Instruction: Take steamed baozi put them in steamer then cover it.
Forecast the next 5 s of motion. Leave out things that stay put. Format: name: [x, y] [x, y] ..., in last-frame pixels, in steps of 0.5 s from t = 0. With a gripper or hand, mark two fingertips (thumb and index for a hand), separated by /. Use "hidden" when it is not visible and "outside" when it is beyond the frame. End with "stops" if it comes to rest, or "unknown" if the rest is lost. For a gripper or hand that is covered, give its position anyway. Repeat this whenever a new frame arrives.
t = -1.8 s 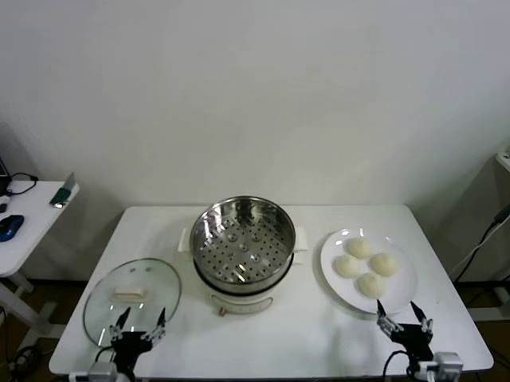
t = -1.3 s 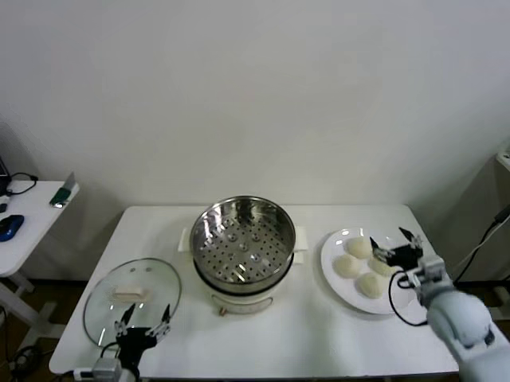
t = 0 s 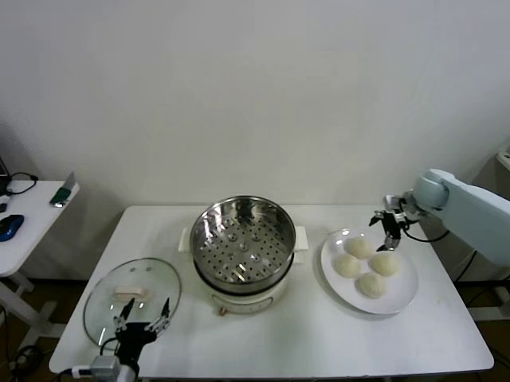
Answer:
white baozi: [359, 247] [359, 247] [359, 247] [358, 247] [357, 228] [320, 227] [284, 226] [247, 225] stops
robot's right gripper: [372, 230]/[379, 255] [363, 236]/[370, 259] [361, 237]/[367, 260] [360, 236]/[366, 256] [350, 206]/[359, 226] [279, 182]/[300, 198] [242, 216]/[267, 222] [238, 223]/[262, 226] [236, 224]/[259, 227] [238, 211]/[266, 217] [295, 179]/[317, 201]

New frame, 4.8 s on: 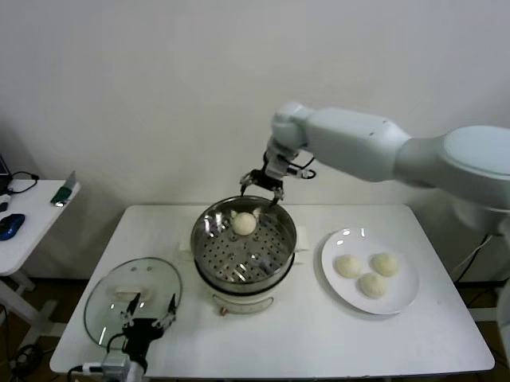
white baozi: [347, 266] [347, 266] [347, 266] [347, 265] [348, 263] [349, 261] [331, 249] [283, 224] [239, 210] [219, 231] [215, 242]
robot's right gripper: [259, 186]/[286, 202] [340, 201]/[354, 228] [358, 236]/[365, 263] [355, 246]/[362, 273] [352, 254]/[358, 279] [351, 257]/[356, 277] [353, 227]/[358, 247] [293, 183]/[298, 206] [235, 206]/[240, 229] [221, 225]/[227, 247] [219, 229]/[224, 252]

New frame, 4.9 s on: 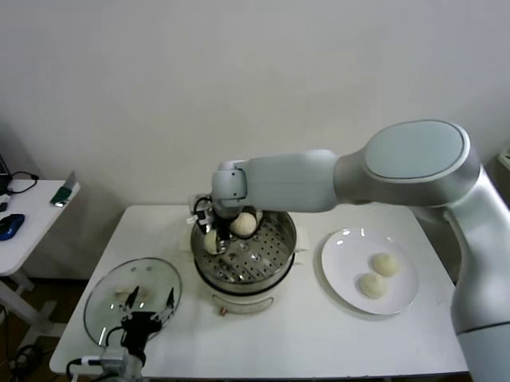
white baozi: [372, 285] [372, 285] [372, 285] [372, 285] [372, 285] [372, 285] [372, 284] [355, 262] [329, 225] [300, 204] [264, 242]
robot's right gripper: [218, 230]/[223, 251] [229, 219]/[236, 247] [300, 197]/[305, 226] [362, 225]/[367, 255] [381, 257]/[388, 286] [379, 270]/[385, 298] [375, 272]/[381, 298] [374, 268]/[380, 289] [349, 207]/[363, 227] [279, 200]/[303, 213] [245, 244]/[271, 249]

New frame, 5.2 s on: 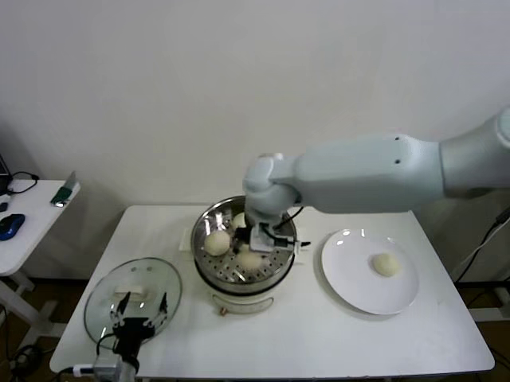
white baozi: [249, 258] [244, 269] stops
white baozi: [385, 264] [385, 264] [385, 264] [385, 264] [385, 264] [385, 264] [385, 264] [385, 262] [380, 248] [352, 201] [285, 202]
robot's right gripper: [239, 256]/[265, 259] [236, 267]/[261, 269] [231, 253]/[263, 257] [304, 202]/[330, 222] [379, 218]/[394, 245] [392, 240]/[404, 266] [388, 251]/[398, 276] [385, 254]/[393, 277] [385, 241]/[392, 262] [348, 192]/[355, 215] [285, 194]/[293, 218]

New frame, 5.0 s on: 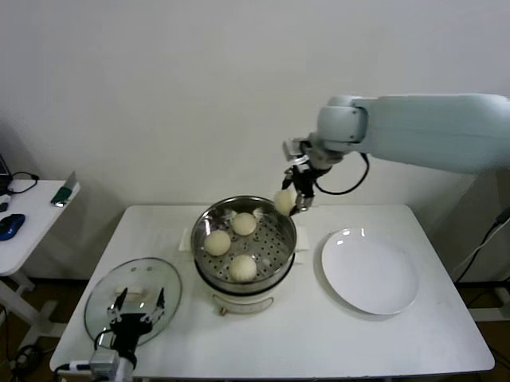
white baozi: [285, 202] [264, 224] [265, 238] [269, 242] stops
human hand: outside outside outside outside outside outside outside [6, 219]/[17, 227] [10, 212]/[24, 216] [13, 210]/[28, 214] [15, 211]/[30, 214]
robot's left gripper: [128, 286]/[164, 286] [126, 286]/[162, 285] [125, 286]/[160, 286] [124, 286]/[160, 285] [123, 285]/[159, 284] [124, 284]/[160, 284] [120, 279]/[157, 279] [112, 270]/[149, 272] [99, 268]/[138, 270] [75, 261]/[117, 267] [88, 271]/[116, 284]
robot's right gripper: [285, 194]/[293, 218] [266, 215]/[275, 238] [267, 228]/[277, 250] [269, 231]/[280, 254] [265, 225]/[277, 252] [252, 180]/[250, 210] [296, 130]/[277, 154] [368, 151]/[340, 164] [394, 204]/[363, 212] [398, 258]/[366, 262] [394, 279]/[363, 281]

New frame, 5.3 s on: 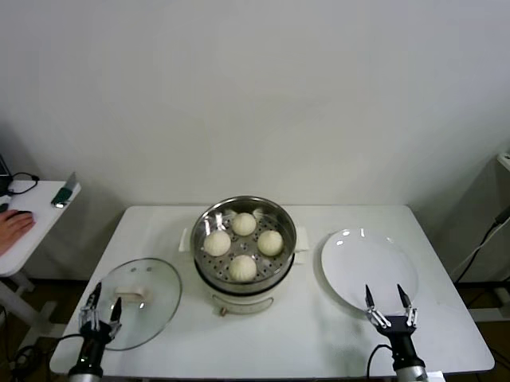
glass lid with white handle: [132, 303] [133, 301] [133, 299] [134, 298] [134, 296] [132, 295] [139, 274] [148, 248] [172, 232] [214, 234] [237, 236]
blue computer mouse: [17, 223] [15, 224] [13, 224] [11, 225] [8, 227] [7, 227] [10, 226] stops
human hand: [17, 211]/[31, 214] [14, 211]/[29, 214] [12, 212]/[27, 215] [10, 213]/[25, 215] [6, 215]/[22, 216] [6, 215]/[21, 216] [8, 214]/[23, 215] [10, 213]/[27, 215] [12, 213]/[28, 215] [10, 215]/[27, 217] [10, 216]/[26, 218]
robot's left gripper: [102, 280]/[122, 294] [111, 282]/[127, 297] [117, 272]/[130, 288] [120, 266]/[131, 281] [125, 267]/[131, 277] [128, 272]/[129, 273] [118, 253]/[120, 255] [118, 217]/[119, 219] [159, 200]/[161, 203] [205, 200]/[206, 202] [235, 203]/[236, 205]

